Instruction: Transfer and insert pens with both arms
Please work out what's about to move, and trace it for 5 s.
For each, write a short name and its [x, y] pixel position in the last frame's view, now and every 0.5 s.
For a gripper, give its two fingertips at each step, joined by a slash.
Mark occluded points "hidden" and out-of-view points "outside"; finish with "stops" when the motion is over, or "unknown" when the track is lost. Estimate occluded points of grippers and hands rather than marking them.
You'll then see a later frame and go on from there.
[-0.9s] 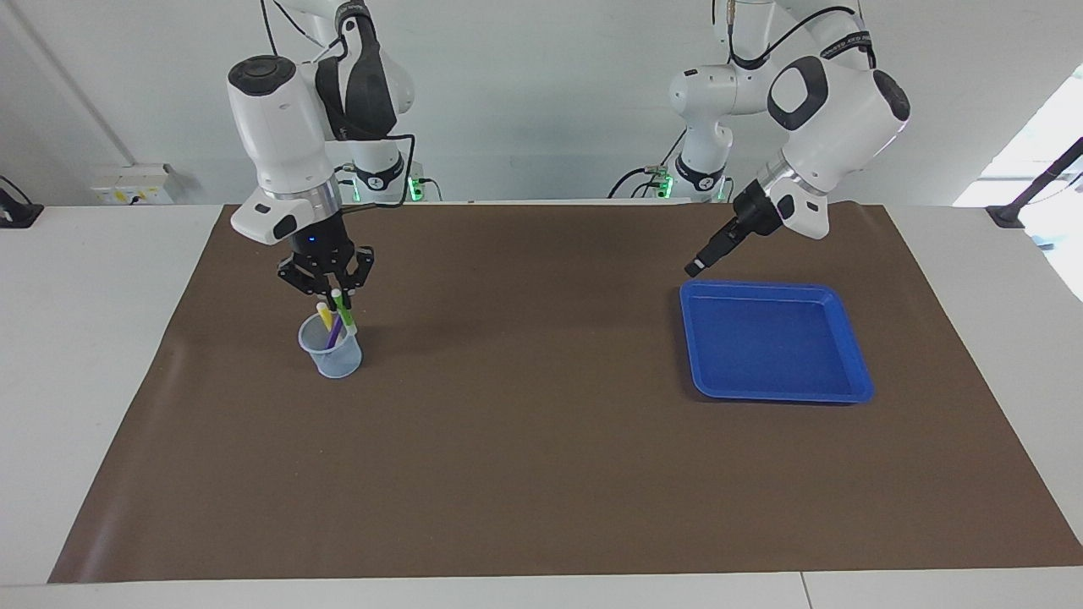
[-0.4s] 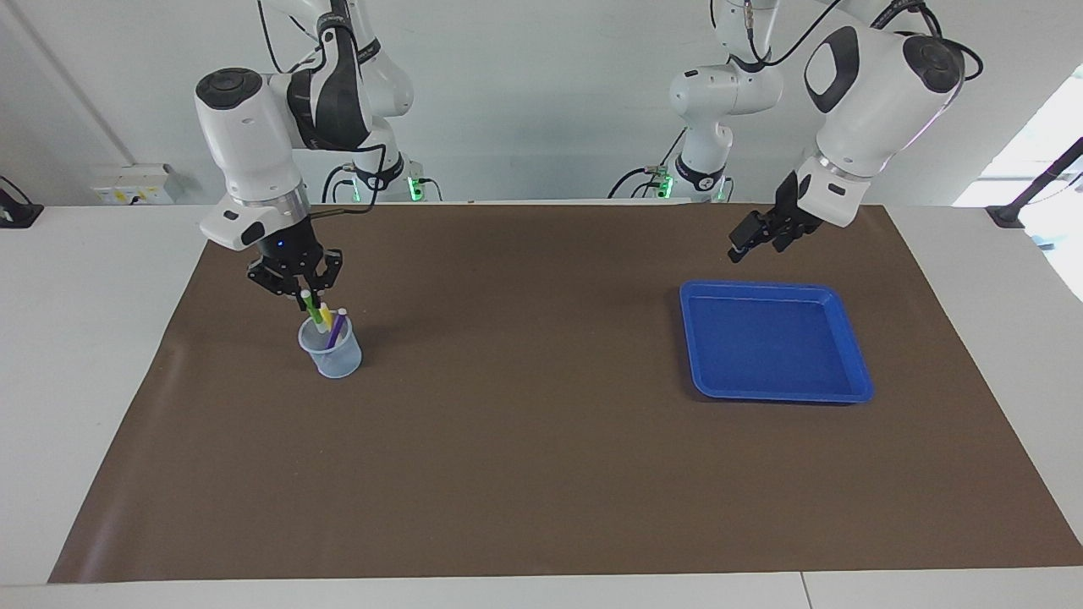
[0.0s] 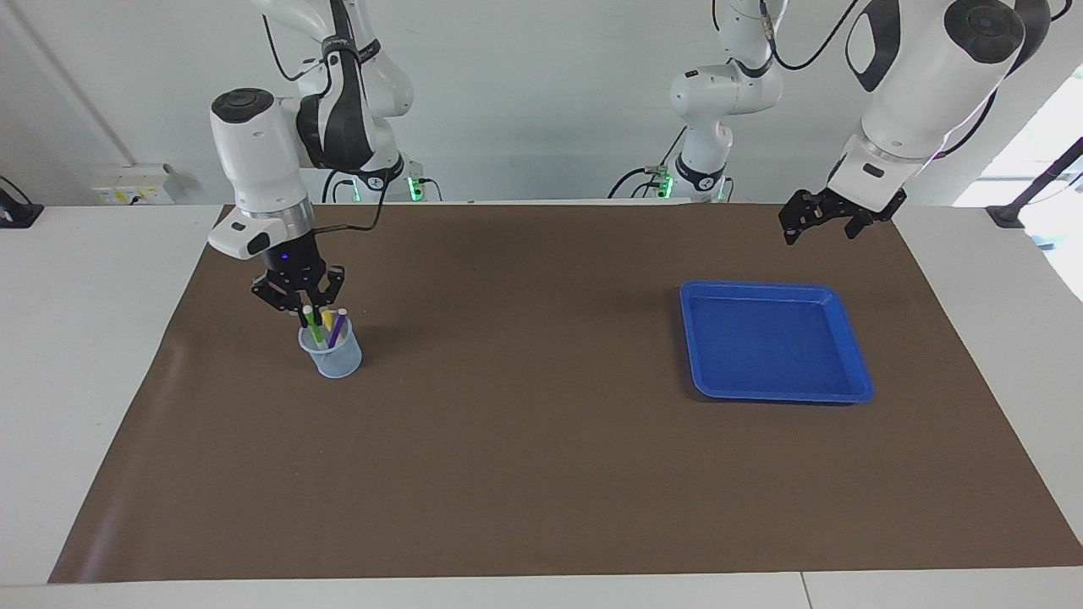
robot's left gripper: [790, 237]/[847, 232] [784, 221]/[841, 216] [799, 224]/[856, 218] stops
robot's right gripper: [308, 326]/[319, 324] [311, 331]/[321, 329] [310, 338]/[320, 336] [312, 344]/[322, 343] [312, 344]/[322, 343] [290, 342]/[337, 336] [277, 336]/[331, 329] [252, 285]/[311, 279] [237, 260]/[299, 257] [232, 248]/[295, 245] [248, 236]/[310, 236]

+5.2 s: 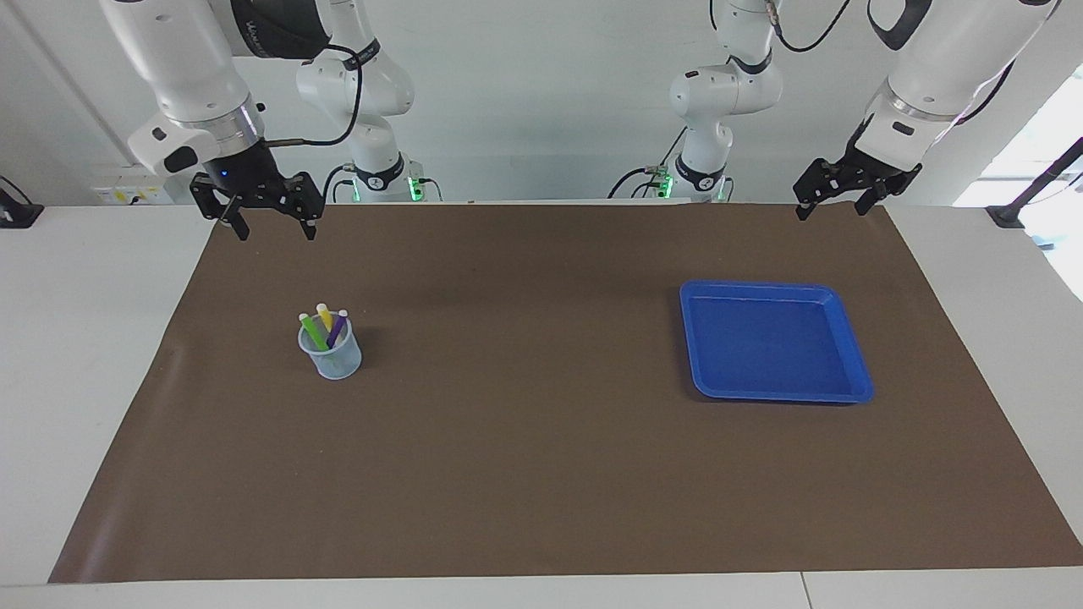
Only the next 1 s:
robot's right gripper: [242, 235]/[303, 235] [223, 221]/[286, 223] [218, 206]/[281, 208]

